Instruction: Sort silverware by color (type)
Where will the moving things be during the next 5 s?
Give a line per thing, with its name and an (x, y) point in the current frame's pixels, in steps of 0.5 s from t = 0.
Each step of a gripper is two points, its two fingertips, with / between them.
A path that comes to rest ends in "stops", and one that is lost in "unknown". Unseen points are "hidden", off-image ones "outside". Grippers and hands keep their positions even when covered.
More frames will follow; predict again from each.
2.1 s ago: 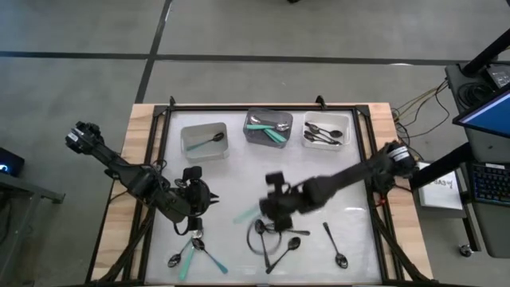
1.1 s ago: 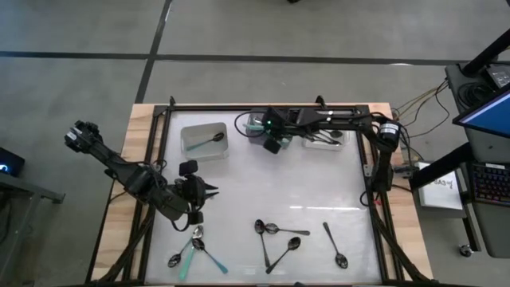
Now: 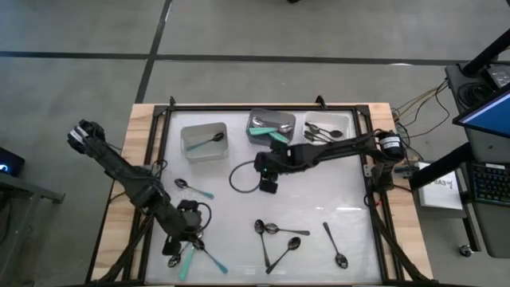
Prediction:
dark spoon with teal handle: (209, 255) (209, 255) (209, 255) (209, 255) (209, 253) (204, 245) (203, 216) (207, 170) (208, 147) (207, 144) (207, 142)
silver spoon with mint handle: (191, 253) (191, 253) (191, 253) (191, 253) (191, 253) (188, 252) (185, 247) stops
robot's left gripper: (196, 241)/(195, 243) (202, 247)/(201, 249) (207, 259)/(203, 266) (211, 254)/(206, 261) (211, 253)/(209, 256) (204, 249)/(204, 250) (203, 221)/(203, 221) (212, 166)/(212, 166) (204, 136)/(204, 136) stops
robot's right gripper: (263, 170)/(265, 164) (263, 176)/(264, 170) (263, 177)/(265, 171) (263, 179)/(265, 173) (263, 180)/(265, 174) (263, 180)/(265, 174) (263, 180)/(265, 174) (263, 180)/(265, 174) (268, 183)/(270, 177) (273, 183)/(275, 177) (273, 172)/(275, 166)

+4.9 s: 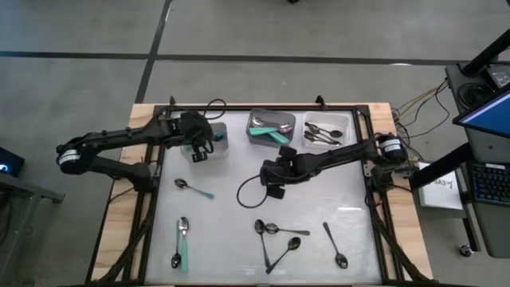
robot's left gripper: (206, 137)/(206, 137) (204, 138)/(204, 138) (207, 138)/(207, 138) (209, 148)/(210, 151) (202, 182)/(201, 185) (200, 190)/(200, 192) (200, 188)/(199, 194) (200, 185)/(199, 192) (188, 192)/(188, 198) (194, 187)/(195, 194) (197, 190)/(198, 195)
robot's right gripper: (273, 173)/(275, 167) (273, 165)/(275, 159) (274, 146)/(277, 141) (276, 141)/(279, 136) (277, 145)/(279, 140) (282, 149)/(285, 144) (282, 149)/(284, 144) (273, 142)/(275, 136) (281, 141)/(283, 135) stops

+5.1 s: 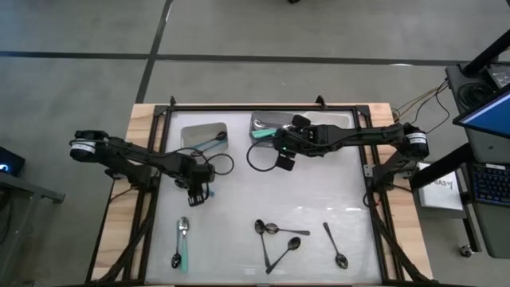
dark spoon with teal handle: (194, 187) (203, 171) (211, 155) hidden hidden hidden hidden hidden (207, 143) stops
silver spoon with mint handle: (184, 245) (184, 245) (184, 245) (184, 245) (184, 245) (184, 245) (184, 245) (184, 245) (184, 245) (184, 245) (195, 232)
robot's left gripper: (197, 190)/(198, 193) (204, 189)/(204, 189) (215, 165)/(215, 165) (208, 136)/(208, 136) (208, 137)/(210, 140) (230, 171)/(231, 175) (205, 213)/(208, 217) (184, 238)/(188, 240) (182, 241)/(187, 243) (184, 240)/(188, 242) (201, 231)/(201, 232)
robot's right gripper: (281, 143)/(284, 137) (282, 144)/(284, 137) (282, 144)/(284, 137) (282, 144)/(285, 138) (282, 144)/(285, 138) (284, 146)/(286, 139) (287, 148)/(289, 142) stops

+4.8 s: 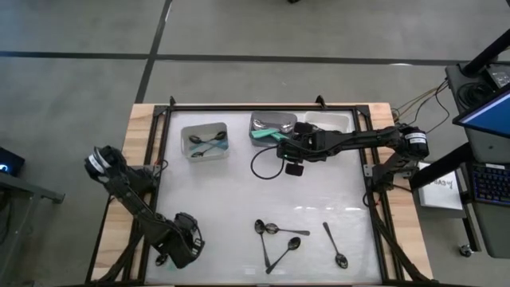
silver spoon with mint handle: (183, 246) (212, 211) (226, 180) (238, 160) (245, 157) (251, 154) (258, 148) (265, 140) (273, 132) (273, 128) (273, 126)
robot's left gripper: (187, 240)/(188, 240) (219, 205)/(219, 206) (232, 167)/(233, 167) (243, 146)/(243, 146) (253, 145)/(254, 145) (257, 147)/(258, 147) (258, 147)/(258, 148) (257, 147)/(258, 147) (256, 148)/(259, 150) (258, 155)/(262, 157) (253, 156)/(256, 159)
robot's right gripper: (290, 150)/(291, 144) (276, 162)/(276, 156) (256, 164)/(257, 158) (255, 168)/(256, 162) (254, 165)/(255, 157) (254, 165)/(255, 156) (253, 163)/(254, 156) (254, 158)/(254, 157) (266, 132)/(267, 130) (277, 128)/(277, 126) (280, 125)/(283, 119)

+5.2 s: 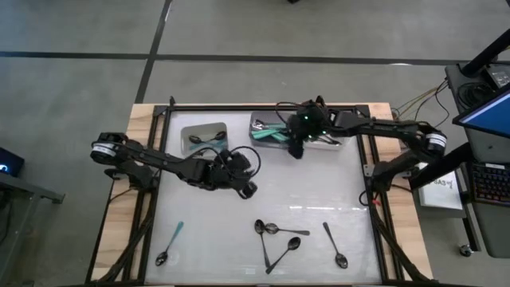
black metal spoon: (286, 230) (286, 230) (286, 230) (286, 229) (287, 228) hidden (328, 128) (324, 132) hidden (324, 133) (324, 133)
robot's left gripper: (251, 167)/(254, 170) (251, 197)/(252, 201) (243, 214)/(244, 217) (237, 228)/(237, 232) (236, 229)/(236, 233) (238, 225)/(238, 229) (242, 213)/(243, 217) (242, 210)/(243, 214) stops
robot's right gripper: (282, 141)/(283, 135) (290, 190)/(290, 183) (285, 224)/(284, 218) (282, 228)/(281, 222) (286, 221)/(286, 221) (297, 183)/(297, 182) (319, 124)/(319, 124) (325, 123)/(326, 122) (324, 152)/(327, 149) (332, 213)/(334, 211) (327, 243)/(329, 241)

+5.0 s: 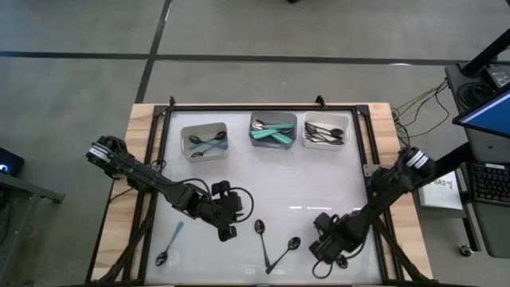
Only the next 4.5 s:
black metal spoon: (335, 247) (335, 247) (335, 247) (332, 235) (330, 192) (331, 136) hidden hidden hidden (325, 134)
robot's left gripper: (243, 209)/(244, 213) (243, 209)/(244, 213) (243, 209)/(244, 213) (243, 209)/(244, 213) (244, 209)/(245, 214) (245, 208)/(246, 213) (245, 208)/(246, 212) (241, 235)/(239, 239) (254, 243)/(251, 246) (264, 248)/(261, 250)
robot's right gripper: (327, 243)/(329, 241) (334, 246)/(337, 244) (335, 253)/(337, 250) (337, 248)/(337, 248) (332, 194)/(332, 194) (335, 133)/(335, 133) (330, 126)/(331, 125) (320, 140)/(324, 136) (310, 168)/(313, 163) (318, 176)/(321, 172)

